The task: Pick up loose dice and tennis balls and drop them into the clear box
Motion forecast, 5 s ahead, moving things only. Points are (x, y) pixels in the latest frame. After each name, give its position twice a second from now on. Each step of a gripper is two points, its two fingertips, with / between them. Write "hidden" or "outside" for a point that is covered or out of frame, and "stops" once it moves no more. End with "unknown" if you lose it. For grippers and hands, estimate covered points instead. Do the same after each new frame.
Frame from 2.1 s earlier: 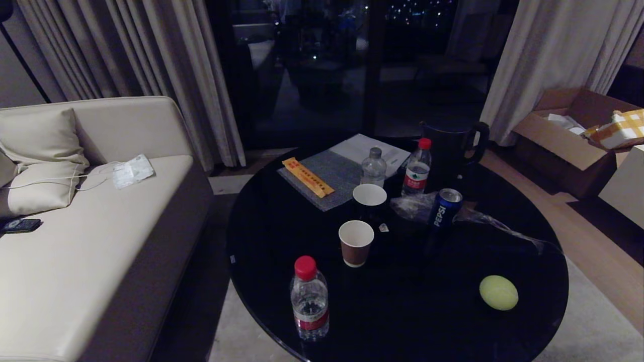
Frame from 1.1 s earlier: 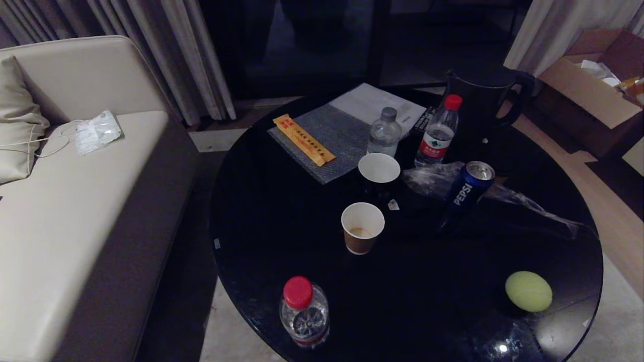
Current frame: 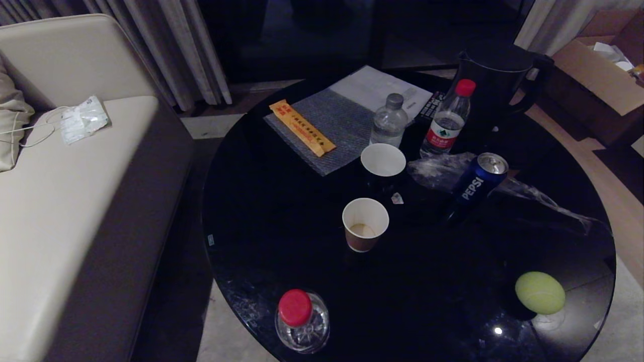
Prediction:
yellow-green tennis ball: (540, 293) (540, 293) (540, 293) (540, 293) (540, 293) (540, 293) (538, 294) (565, 303) (613, 339) hidden hidden
robot's right gripper: outside (594, 278)/(596, 278) (548, 303)/(578, 299) (524, 297)/(566, 289) (514, 299)/(561, 291) (508, 296)/(555, 288) (517, 294)/(546, 288) (535, 294)/(566, 288) (596, 339)/(633, 332) outside outside

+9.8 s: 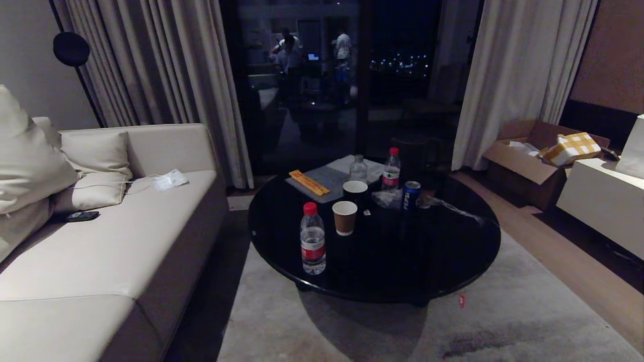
yellow die: hidden hidden hidden hidden hidden hidden hidden hidden (381, 360) (383, 360) (379, 344)

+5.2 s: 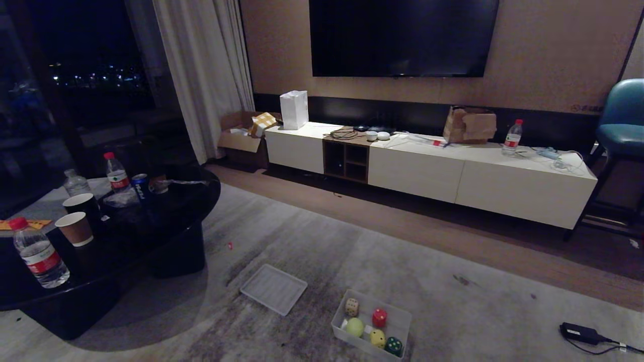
yellow die: (377, 338) (377, 337) (377, 327) (377, 311) (377, 296) (378, 282) (379, 269) (381, 256) (383, 243) (385, 232) (387, 226)
dark green die: (393, 346) (393, 345) (393, 335) (393, 319) (393, 304) (394, 290) (396, 277) (398, 265) (401, 252) (404, 241) (406, 235)

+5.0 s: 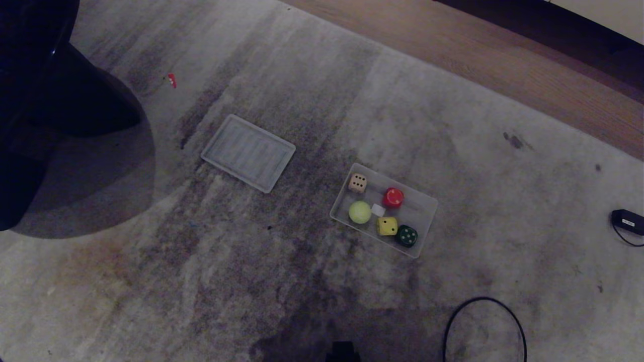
yellow-green tennis ball: hidden hidden (588, 271) (472, 222) (431, 213) (410, 214) stops
robot's right gripper: outside outside (554, 238)/(583, 251) (452, 208)/(472, 218) (408, 204)/(424, 212) (400, 206)/(424, 215) (414, 206)/(444, 218) (462, 221)/(485, 231) (574, 297)/(575, 297) outside outside

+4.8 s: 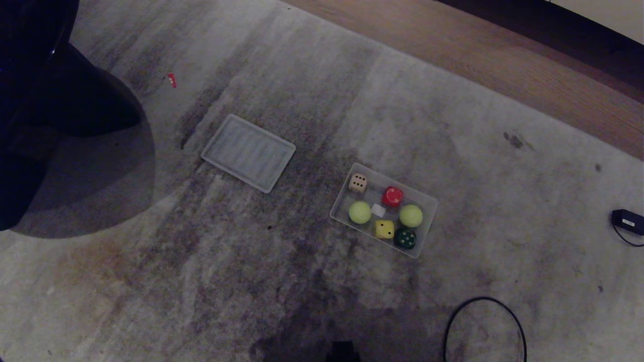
yellow-green tennis ball: (411, 215) (411, 215) (411, 215) (408, 222) (405, 230) (402, 243) (399, 256) (397, 269) (396, 283) (394, 298) (394, 312)
yellow die: (384, 229) (384, 229) (384, 229) (383, 235) (381, 243) (379, 255) (377, 267) (376, 280) (375, 294) (375, 308) (375, 321)
dark green die: (404, 238) (404, 238) (404, 238) (403, 244) (401, 251) (398, 263) (396, 275) (394, 288) (393, 301) (392, 316) (392, 329)

